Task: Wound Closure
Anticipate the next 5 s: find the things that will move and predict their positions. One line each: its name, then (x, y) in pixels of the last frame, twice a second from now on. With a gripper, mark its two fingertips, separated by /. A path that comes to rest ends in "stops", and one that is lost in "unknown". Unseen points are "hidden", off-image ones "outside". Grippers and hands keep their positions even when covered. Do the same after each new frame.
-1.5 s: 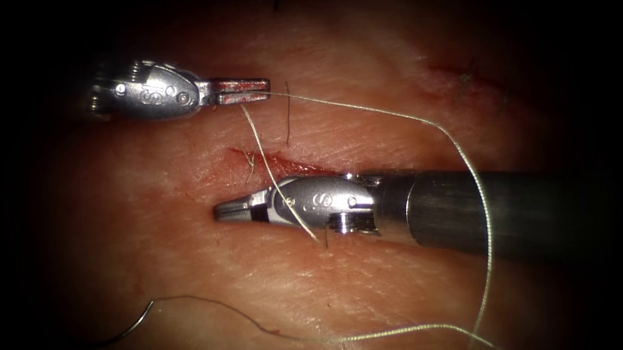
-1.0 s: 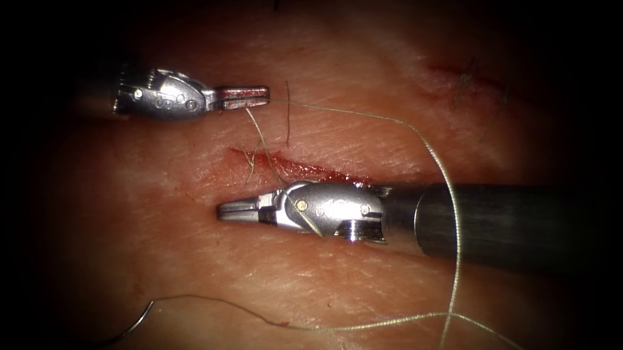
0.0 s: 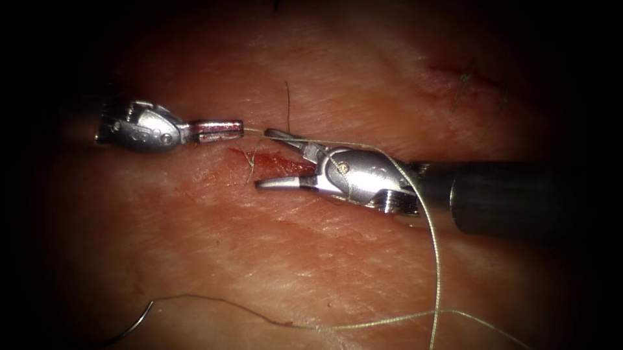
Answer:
thin suture thread: (354, 239) (343, 248) (332, 257) (311, 253) (311, 260) (341, 238) (331, 226) (321, 214) (317, 222) (313, 224) (314, 230)
left gripper: (243, 124)/(243, 133) (241, 161)/(241, 170) (239, 198)/(239, 207) (247, 248)/(247, 257) (256, 326)/(256, 337) (253, 221)/(253, 231) (242, 200)/(242, 210) (231, 179)/(231, 189) (236, 198)/(236, 206) (226, 210)/(226, 219) (232, 227)/(232, 236)
right gripper: (265, 132)/(256, 185) (264, 122)/(254, 175) (264, 112)/(251, 164) (253, 113)/(239, 164) (243, 124)/(229, 173) (237, 142)/(223, 191) (236, 146)/(223, 195) (236, 150)/(223, 200) (235, 165)/(225, 216) (237, 155)/(228, 207) (235, 144)/(224, 195)

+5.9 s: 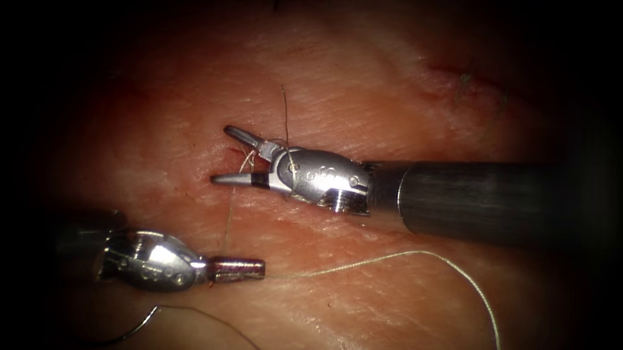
thin suture thread: (323, 248) (346, 258) (367, 199) (358, 202) (350, 204) (342, 207) (337, 213) (330, 217) (323, 218) (305, 228) (287, 237)
left gripper: (265, 265)/(264, 275) (273, 256)/(272, 267) (262, 149)/(261, 161) (270, 135)/(269, 146) (277, 122)/(276, 132) (279, 113)/(278, 122) (258, 124)/(257, 132) (243, 135)/(242, 144) (231, 142)/(231, 151) (226, 191)/(225, 200) (220, 239)/(219, 250)
right gripper: (225, 128)/(211, 179) (211, 141)/(199, 190) (211, 158)/(198, 209) (211, 161)/(198, 212) (210, 163)/(198, 215) (211, 162)/(199, 214) (225, 148)/(209, 201) (243, 145)/(226, 197) (236, 144)/(220, 196) (221, 127)/(204, 176) (206, 109)/(188, 157)

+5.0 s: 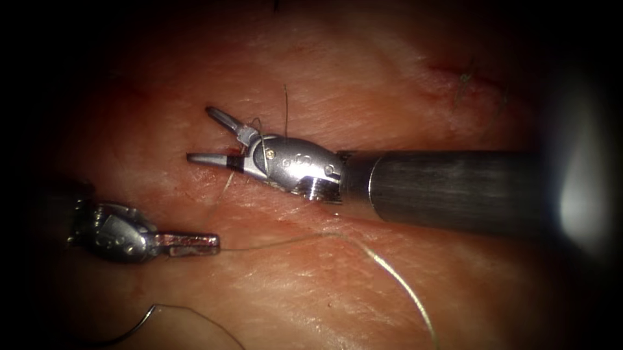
thin suture thread: (287, 237) (308, 221) (330, 204) (339, 196) (331, 202) (332, 216) (347, 224) (360, 231) (368, 234) (376, 237) (368, 231)
left gripper: (220, 239)/(219, 250) (250, 182)/(249, 193) (281, 125)/(279, 135) (300, 98)/(299, 107) (298, 116)/(297, 124) (274, 145)/(272, 153) (254, 182)/(253, 191) (243, 211)/(241, 221) (264, 209)/(262, 219) (285, 206)/(283, 217) (286, 188)/(284, 198)
right gripper: (206, 109)/(188, 157) (206, 138)/(190, 188) (205, 168)/(192, 219) (204, 184)/(192, 237) (209, 177)/(196, 231) (230, 158)/(216, 212) (233, 150)/(218, 205) (241, 142)/(224, 195) (269, 131)/(243, 176) (297, 120)/(263, 157) (292, 114)/(257, 145)

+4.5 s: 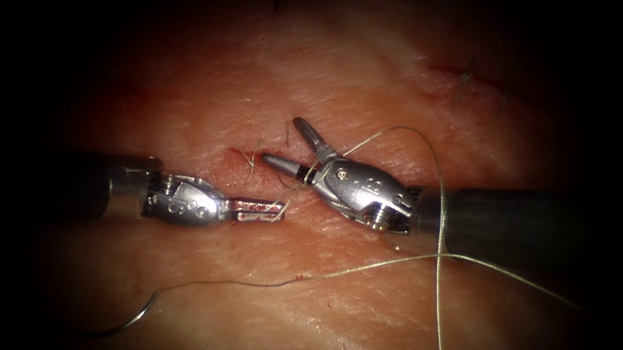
thin suture thread: (376, 237) (368, 231) (360, 246) (345, 248) (319, 225) (299, 199) (290, 188) (285, 183) (282, 180) (280, 182) (279, 184)
left gripper: (285, 206)/(283, 217) (286, 188)/(284, 198) (267, 174)/(266, 184) (252, 139)/(252, 147) (259, 69)/(259, 77) outside outside outside outside outside outside
right gripper: (297, 120)/(263, 157) (292, 114)/(257, 145) (279, 147)/(264, 162) (274, 174)/(269, 179) (275, 189)/(269, 195) (270, 204)/(264, 211) (266, 221)/(260, 228) (259, 247)/(253, 255) (252, 265)/(246, 273) (246, 275)/(240, 283) (241, 284)/(235, 292)

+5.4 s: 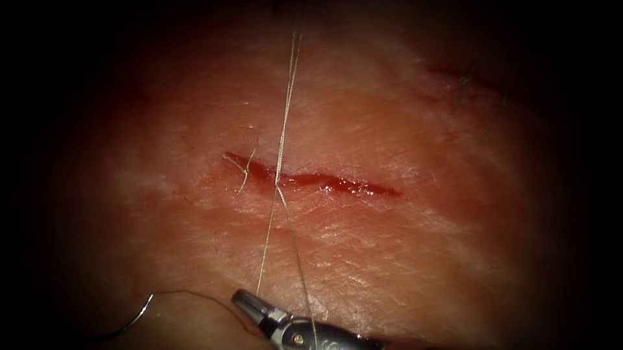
thin suture thread: (277, 185) (275, 173) (271, 167) (266, 171) (263, 174) (262, 176) (262, 177) (262, 177) (264, 177) stops
left gripper: outside outside outside (247, 0)/(247, 0) (229, 0)/(229, 1) (212, 0)/(212, 2) (207, 0)/(207, 2) (204, 0)/(204, 2) (210, 2)/(203, 10) (230, 9)/(196, 38) (223, 12)/(186, 54)
right gripper: (238, 290)/(233, 297) (238, 293)/(221, 326) (252, 304)/(228, 346) (296, 329)/(273, 349) (353, 291)/(330, 324) (409, 249)/(387, 297) (379, 192)/(353, 235) (320, 171)/(294, 205) (300, 202)/(275, 238) (307, 198)/(286, 230) (304, 216)/(301, 223)

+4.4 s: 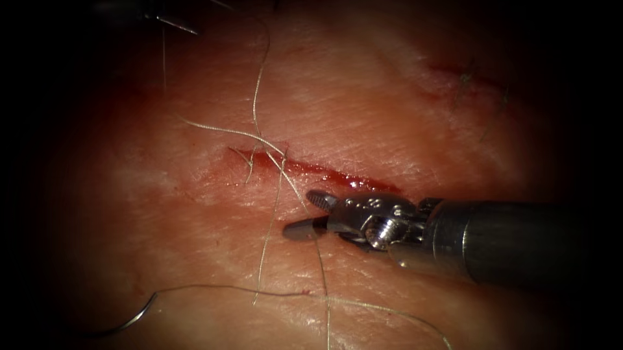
thin suture thread: (263, 175) (267, 177) (267, 177) (279, 203) (283, 208) (283, 208) (283, 208) (283, 208) (284, 207) (294, 217) (324, 231)
left gripper: (232, 9)/(199, 35) (224, 11)/(188, 51) (206, 9)/(169, 62) (196, 9)/(161, 63) (198, 13)/(166, 66) (208, 22)/(178, 79) (206, 22)/(176, 78) (204, 22)/(173, 79) (201, 21)/(170, 76) stops
right gripper: (308, 194)/(283, 231) (304, 212)/(298, 224) (362, 266)/(359, 274) outside (472, 226)/(456, 275) (353, 166)/(331, 215) (312, 166)/(290, 215) (306, 179)/(286, 223) (342, 226)/(339, 232) (433, 267)/(430, 273) (505, 289)/(501, 296)

